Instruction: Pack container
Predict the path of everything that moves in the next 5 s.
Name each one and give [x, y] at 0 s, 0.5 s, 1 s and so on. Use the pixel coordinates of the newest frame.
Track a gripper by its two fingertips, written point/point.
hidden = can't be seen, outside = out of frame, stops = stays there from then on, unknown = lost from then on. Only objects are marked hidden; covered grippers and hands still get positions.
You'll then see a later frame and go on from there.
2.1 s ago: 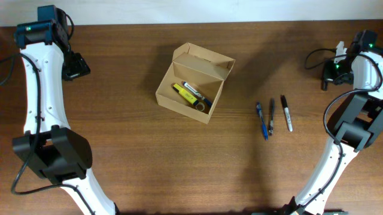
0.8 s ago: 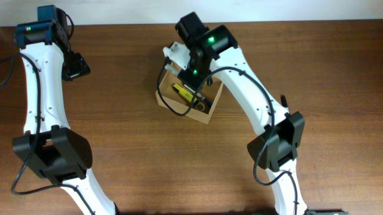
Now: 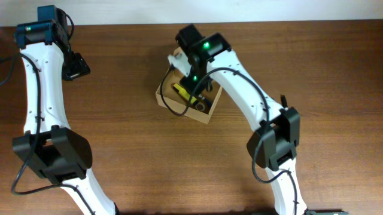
blue pen: hidden [262, 121] [262, 121] [260, 120] [242, 109] [214, 90] [192, 81] [189, 93] [183, 100] stops
robot's right gripper: [189, 92]/[197, 84] [252, 45]/[266, 39] [254, 104]/[267, 101] [253, 116]/[263, 114] [257, 110]/[257, 110] [221, 64]/[222, 64] [182, 76]/[182, 76] [179, 91]/[180, 90] [178, 93]/[186, 83] [230, 37]/[246, 27] [268, 85]/[283, 84]

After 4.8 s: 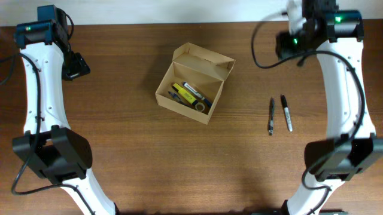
black pen: [271, 116] [271, 116] [271, 116] [249, 87] [219, 65] [193, 81] [189, 92] [188, 96] [186, 99] stops
robot's right gripper: [277, 57]/[293, 55] [264, 105]/[278, 106] [265, 117]/[273, 118] [265, 106]/[266, 106] [213, 64]/[213, 64] [188, 81]/[189, 80] [189, 93]/[191, 90] [190, 101]/[195, 95] [250, 43]/[261, 36] [289, 82]/[305, 80] [280, 110]/[292, 109]

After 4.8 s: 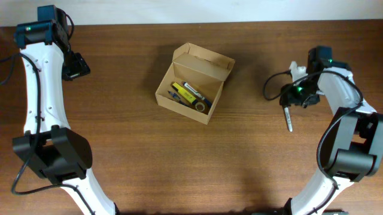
cardboard box: [195, 83] [195, 83] [195, 83] [195, 83] [195, 83] [195, 83] [195, 83] [195, 83] [195, 83] [187, 82] [187, 83]
slim grey marker with black cap: [287, 113] [287, 113] [281, 102] [242, 81] [194, 81] [190, 98] [182, 102] [182, 102] [182, 102] [179, 106] [180, 106]
robot's left gripper: [46, 89]/[78, 77] [46, 89]/[78, 77] [46, 89]/[78, 77] [46, 89]/[78, 77] [46, 89]/[78, 77] [46, 89]/[78, 77] [59, 83]/[85, 71] [97, 64]/[99, 63] [105, 65]/[110, 63] [100, 73]/[113, 67] [136, 70]/[136, 70]
robot's right gripper: [281, 104]/[295, 103] [282, 111]/[292, 111] [283, 116]/[283, 116] [235, 59]/[235, 59] [191, 82]/[192, 82] [189, 102]/[196, 91] [189, 87]/[196, 80] [249, 56]/[249, 56] [237, 79]/[237, 79] [215, 69]/[215, 69] [224, 68]/[224, 68]

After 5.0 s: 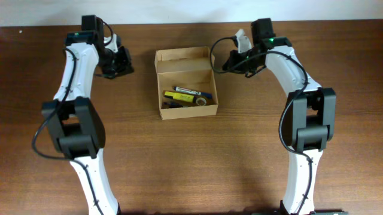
cardboard box: [187, 83] [187, 83] [187, 83] [186, 82] [185, 77] [181, 72] [178, 82] [177, 87] [178, 86] [179, 84] [180, 81]
robot's left gripper: [136, 70]/[136, 70] [152, 70]/[152, 70] [155, 66]/[155, 66] [156, 55]/[156, 55] [157, 54]/[157, 54] [157, 26]/[157, 26] [163, 24]/[163, 24] [132, 54]/[132, 54] [133, 78]/[133, 78] [146, 77]/[146, 77] [154, 54]/[154, 54]
robot's right gripper: [224, 68]/[224, 68] [224, 68]/[224, 68] [214, 69]/[214, 69] [207, 63]/[207, 63] [206, 62]/[206, 62] [203, 53]/[203, 53] [207, 46]/[207, 46] [218, 56]/[218, 56] [222, 61]/[222, 61] [214, 67]/[214, 67] [210, 63]/[210, 63]

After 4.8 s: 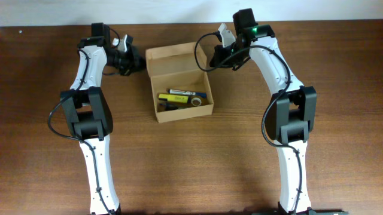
cardboard box: [180, 82] [180, 78] [181, 73] [181, 70] [177, 75] [176, 81] [177, 95] stops
robot's left gripper: [151, 62]/[151, 62] [155, 53]/[155, 53] [158, 61]/[158, 61] [168, 49]/[168, 49] [165, 28]/[165, 28] [164, 42]/[164, 42] [158, 53]/[158, 53] [164, 46]/[164, 46] [157, 84]/[157, 84] [161, 97]/[161, 97] [149, 97]/[149, 97]
robot's right gripper: [210, 64]/[210, 64] [212, 63]/[212, 63] [212, 72]/[212, 72] [200, 60]/[200, 60] [198, 52]/[198, 52] [201, 51]/[201, 51] [201, 59]/[201, 59] [218, 76]/[218, 76] [210, 78]/[210, 78] [201, 101]/[201, 101] [203, 91]/[203, 91]

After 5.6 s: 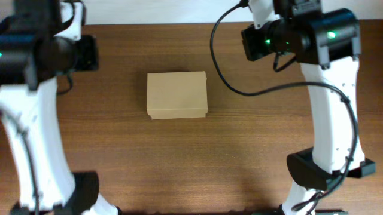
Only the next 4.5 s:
robot's left gripper: [87, 55]/[89, 55] [68, 103]/[73, 103] [63, 142]/[79, 139] [66, 142]/[105, 134] [71, 139]/[109, 133] stops
robot's right gripper: [246, 39]/[246, 39] [296, 57]/[297, 57] [329, 149]/[329, 149] [274, 145]/[310, 143] [261, 140]/[295, 137] [253, 141]/[285, 137] [265, 114]/[300, 114] [301, 123]/[337, 132] [279, 139]/[310, 145] [274, 143]/[303, 148]

